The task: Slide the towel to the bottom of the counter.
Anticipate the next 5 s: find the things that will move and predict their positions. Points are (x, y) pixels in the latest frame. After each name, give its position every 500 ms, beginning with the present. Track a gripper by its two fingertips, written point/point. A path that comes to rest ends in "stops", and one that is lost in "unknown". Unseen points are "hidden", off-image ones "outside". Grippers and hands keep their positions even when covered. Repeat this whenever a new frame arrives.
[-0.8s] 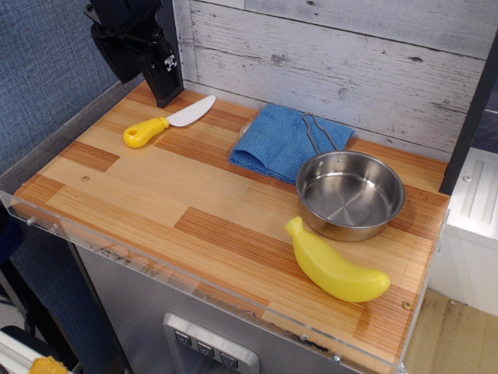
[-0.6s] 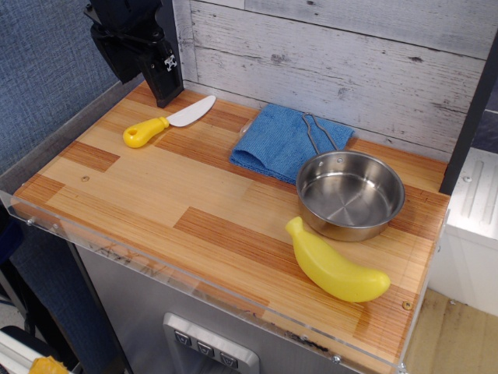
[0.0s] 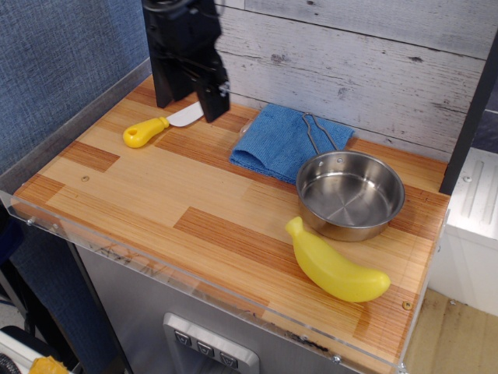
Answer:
blue folded towel: (289, 144) (289, 144) (289, 144) (291, 144) (290, 146) (284, 151) (261, 168) (235, 179) (199, 188) (177, 195) (164, 202)
steel pan with wire handle: (349, 192) (349, 192) (349, 192) (349, 192) (349, 194) (347, 198) (345, 207) stops
black robot gripper: (177, 99)/(213, 120) (220, 102)/(253, 125) (241, 118)/(269, 144) (256, 137)/(281, 165) (256, 143)/(282, 171) (249, 148)/(275, 177) (224, 162)/(251, 192) (197, 174)/(222, 205) (160, 185)/(187, 215) (137, 193)/(165, 223) (123, 200)/(153, 229)

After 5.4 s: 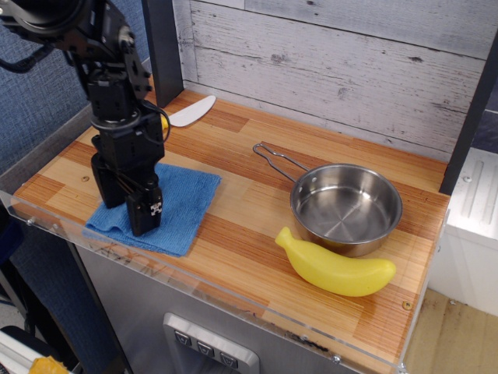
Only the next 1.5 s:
black robot gripper: (112, 206)/(142, 234) (108, 165)/(140, 193) (103, 125)/(137, 153) (100, 93)/(135, 121)

